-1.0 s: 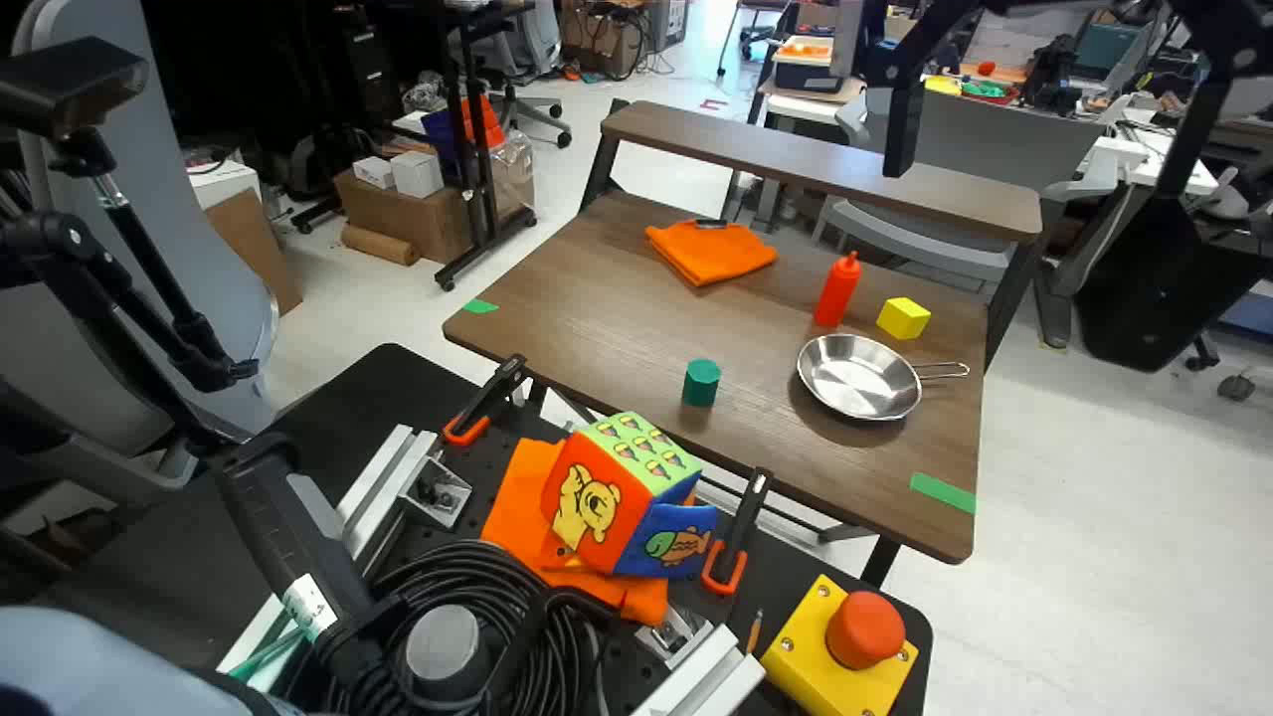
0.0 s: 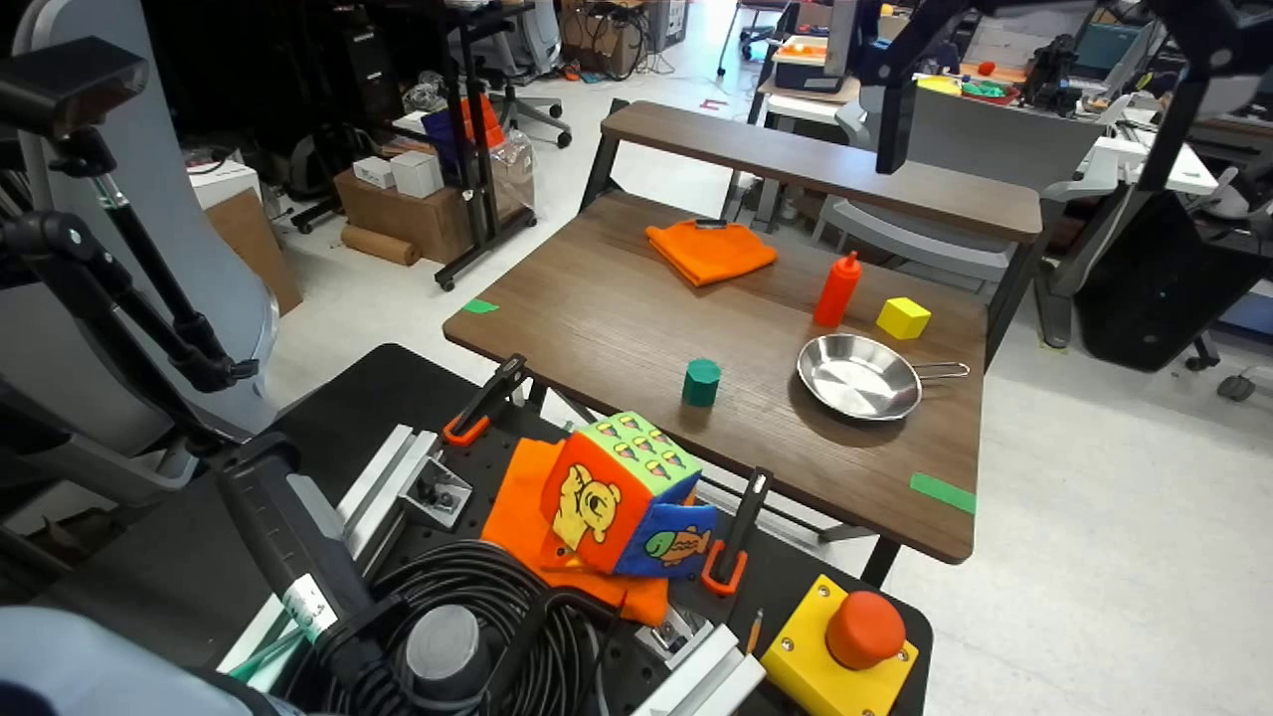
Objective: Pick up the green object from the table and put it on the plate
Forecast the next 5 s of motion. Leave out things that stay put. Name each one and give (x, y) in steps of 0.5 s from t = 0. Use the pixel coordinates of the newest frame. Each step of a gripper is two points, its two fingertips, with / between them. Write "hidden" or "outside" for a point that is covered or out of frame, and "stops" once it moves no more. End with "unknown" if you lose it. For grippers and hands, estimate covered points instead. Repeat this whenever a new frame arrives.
green cylinder: (700, 382) (700, 382) (700, 382) (700, 382) (700, 382) (700, 382) (697, 382) (744, 334) (852, 299) (857, 328) (847, 365)
gripper: (1148, 183)/(907, 170) (976, 213)/(827, 187) (829, 251)/(738, 213) (760, 309)/(680, 276) (746, 351)/(672, 327) (741, 381)/(671, 363) (720, 392)/(682, 383) (757, 350)/(728, 338) (874, 311)/(846, 293) (876, 350)/(851, 332) (858, 386)/(835, 369)

